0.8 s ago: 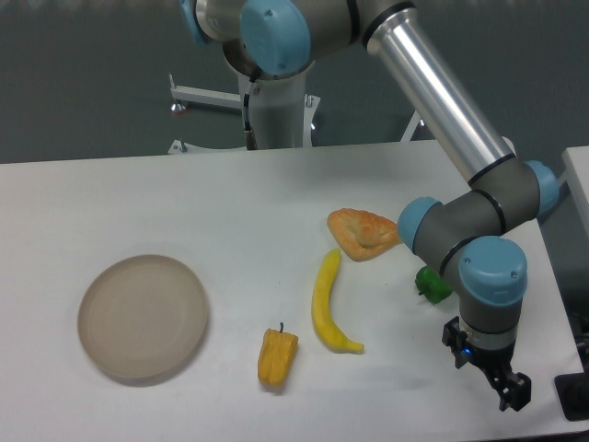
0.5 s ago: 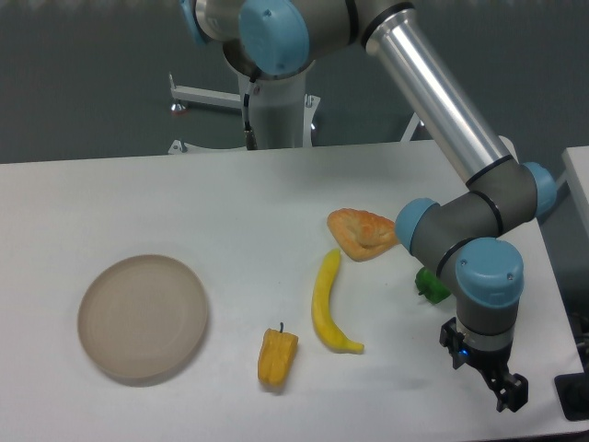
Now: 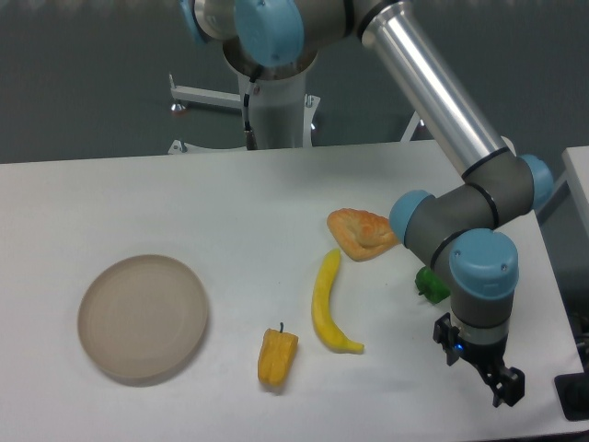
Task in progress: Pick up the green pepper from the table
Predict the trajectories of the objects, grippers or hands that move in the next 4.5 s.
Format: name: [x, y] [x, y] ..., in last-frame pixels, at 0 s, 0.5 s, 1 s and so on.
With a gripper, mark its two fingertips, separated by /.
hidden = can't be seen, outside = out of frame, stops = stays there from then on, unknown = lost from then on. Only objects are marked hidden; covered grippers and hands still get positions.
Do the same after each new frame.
green pepper: [441, 277] [441, 277] [441, 277] [441, 277] [441, 277] [439, 276] [445, 273] [451, 266] [448, 262] [439, 277]
gripper: [500, 403]/[456, 365] [500, 345]/[455, 310] [508, 292]/[462, 262] [480, 278]/[438, 250] [468, 278]/[428, 249] [460, 284]/[421, 256] [452, 279]/[438, 269] [469, 268]/[453, 258] [462, 263]/[448, 252] [452, 280]/[438, 268]

